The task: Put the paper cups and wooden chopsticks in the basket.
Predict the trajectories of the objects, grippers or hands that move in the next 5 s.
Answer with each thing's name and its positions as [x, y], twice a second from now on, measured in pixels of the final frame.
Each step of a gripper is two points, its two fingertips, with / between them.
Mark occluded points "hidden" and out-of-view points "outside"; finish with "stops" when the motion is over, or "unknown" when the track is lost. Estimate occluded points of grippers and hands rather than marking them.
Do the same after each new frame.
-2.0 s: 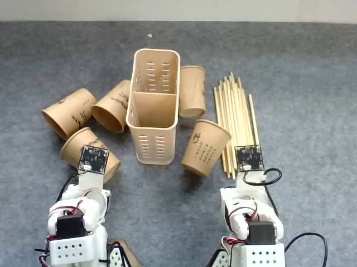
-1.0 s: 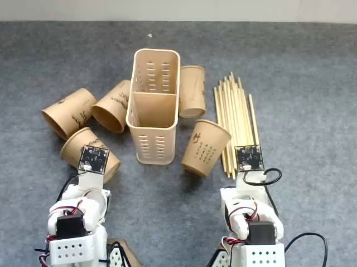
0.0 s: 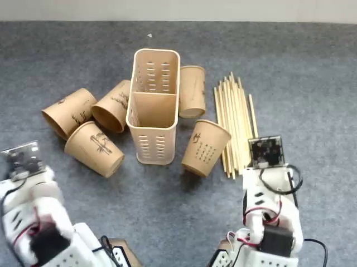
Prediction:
brown paper cup: [94, 149] [91, 152] [89, 155] stops
brown paper cup: [70, 113] [70, 113] [70, 113] [69, 113] [68, 111] [69, 108] stops
left gripper: [37, 177]/[30, 179] [29, 152]/[17, 155] [30, 130]/[14, 133] [57, 118]/[42, 124] [64, 113]/[49, 120] [68, 112]/[52, 118] [31, 111]/[18, 118] [42, 125]/[25, 122] [53, 138]/[32, 126] [58, 142]/[36, 129] [83, 139]/[60, 128]
right gripper: [252, 163]/[260, 162] [240, 144]/[250, 143] [230, 131]/[242, 130] [228, 141]/[241, 139] [228, 142]/[241, 140] [228, 142]/[241, 140] [228, 142]/[241, 140] [228, 142]/[241, 140] [228, 142]/[241, 140] [219, 146]/[232, 144] [218, 147]/[231, 145]

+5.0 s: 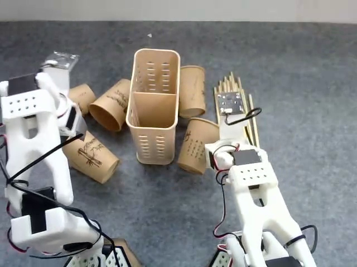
brown paper cup: [89, 155] [91, 157] [84, 153] [72, 146] [69, 147] [67, 148] [61, 148] [48, 147] [37, 144] [33, 142] [37, 142]
left gripper: [83, 139]/[60, 128] [82, 146]/[67, 135] [74, 142]/[68, 137] [74, 142]/[66, 136] [78, 148]/[66, 140] [82, 154]/[66, 144] [75, 153]/[55, 143] [50, 139]/[29, 135] [16, 143]/[0, 139] [11, 143]/[1, 139] [16, 141]/[4, 137]

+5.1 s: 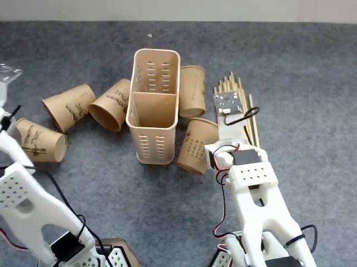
brown paper cup: [38, 142] [36, 143] [35, 142] [39, 142] [38, 140] [39, 139] [40, 140] [39, 140] [40, 150] [40, 162] [35, 174]
left gripper: [17, 140]/[4, 137] [18, 139]/[10, 136] [0, 144]/[0, 140] [1, 142]/[0, 139] outside [18, 109]/[5, 114] [25, 122]/[15, 122] [19, 107]/[7, 111] [23, 125]/[10, 126] [32, 154]/[16, 150] [33, 171]/[19, 165]

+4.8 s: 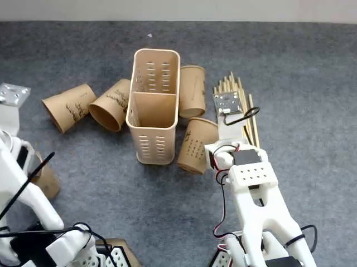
brown paper cup: [37, 174] [32, 175] [32, 176] [29, 157] [31, 122] [78, 51] [126, 67] [156, 77] stops
left gripper: [38, 173]/[23, 166] [26, 167]/[11, 164] [10, 165]/[0, 163] [12, 152]/[4, 150] [18, 126]/[11, 124] [62, 61]/[53, 59] [116, 72]/[103, 69] [112, 78]/[96, 78] [56, 87]/[41, 94] [51, 103]/[40, 111] [22, 103]/[15, 110]
right gripper: [218, 147]/[231, 145] [218, 147]/[231, 145] [218, 147]/[231, 145] [238, 144]/[251, 143] [255, 145]/[267, 145] [254, 160]/[265, 160] [249, 164]/[260, 164] [246, 166]/[257, 166] stops

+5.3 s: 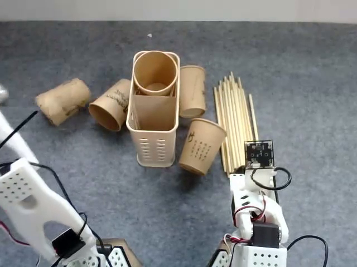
brown paper cup: [63, 101] [69, 103] [86, 87] [92, 81] [98, 76] [108, 64] [124, 41] [146, 52] [155, 67] stops
brown paper cup: [114, 105] [114, 105] [114, 106] [115, 106] [116, 107] [117, 107] [118, 108] [118, 108] [118, 108] [118, 108] [120, 98]
left gripper: [5, 102]/[0, 110] [45, 104]/[37, 110] [71, 81]/[64, 85] [81, 79]/[73, 81] [91, 76]/[82, 78] [101, 67]/[92, 68] [112, 48]/[104, 48] [133, 57]/[125, 56] [127, 56]/[108, 56] [89, 102]/[70, 103] [93, 101]/[78, 102]

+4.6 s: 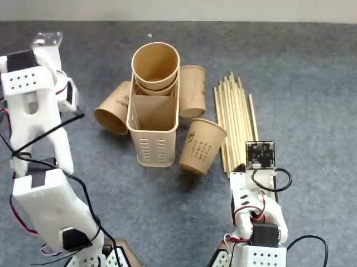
brown paper cup: [118, 108] [120, 95] [122, 83] [118, 73] [110, 64] [113, 52] [152, 40] [161, 59] [156, 65] stops
left gripper: [80, 114]/[62, 115] [96, 98]/[82, 98] [113, 82]/[102, 82] [113, 71]/[104, 71] [102, 64]/[94, 64] [101, 52]/[93, 53] [135, 35]/[125, 35] [147, 68]/[129, 63] [112, 75]/[95, 76] [92, 118]/[81, 122] [92, 130]/[83, 134]
right gripper: [243, 164]/[255, 165] [243, 164]/[255, 165] [243, 164]/[255, 165] [243, 164]/[255, 165] [243, 164]/[255, 165] [243, 164]/[255, 165] [243, 164]/[255, 165] [243, 164]/[255, 165] [243, 163]/[255, 164] [235, 149]/[248, 148] [216, 132]/[231, 130]

